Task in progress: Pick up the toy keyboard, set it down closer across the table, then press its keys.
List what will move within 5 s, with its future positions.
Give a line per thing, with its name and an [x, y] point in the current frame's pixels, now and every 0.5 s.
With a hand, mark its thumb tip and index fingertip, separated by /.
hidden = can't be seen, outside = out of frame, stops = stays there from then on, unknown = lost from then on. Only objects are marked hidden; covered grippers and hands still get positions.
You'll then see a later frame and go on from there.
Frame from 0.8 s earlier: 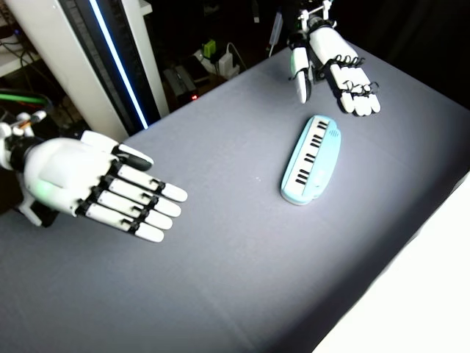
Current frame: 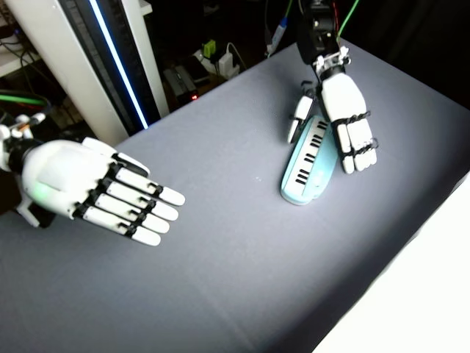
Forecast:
light blue toy keyboard: [311, 160] [311, 160] [311, 160] [308, 157] [284, 163] [260, 178] [236, 195] [217, 209] stops
left robot hand: [148, 174]/[184, 201] [147, 175]/[182, 202] [147, 175]/[181, 202] [146, 175]/[181, 203] [145, 173]/[178, 202] [144, 164]/[177, 194] [143, 154]/[176, 184] [142, 143]/[176, 169] [159, 157]/[197, 189] [170, 164]/[206, 207] [165, 164]/[201, 205]
right robot hand: [290, 142]/[349, 172] [288, 148]/[347, 181] [286, 152]/[339, 186] [286, 149]/[332, 181] [269, 150]/[299, 186] [244, 153]/[265, 195] [217, 156]/[233, 204] [203, 149]/[226, 203] [300, 102]/[352, 128] [305, 90]/[358, 107] [307, 89]/[361, 104]

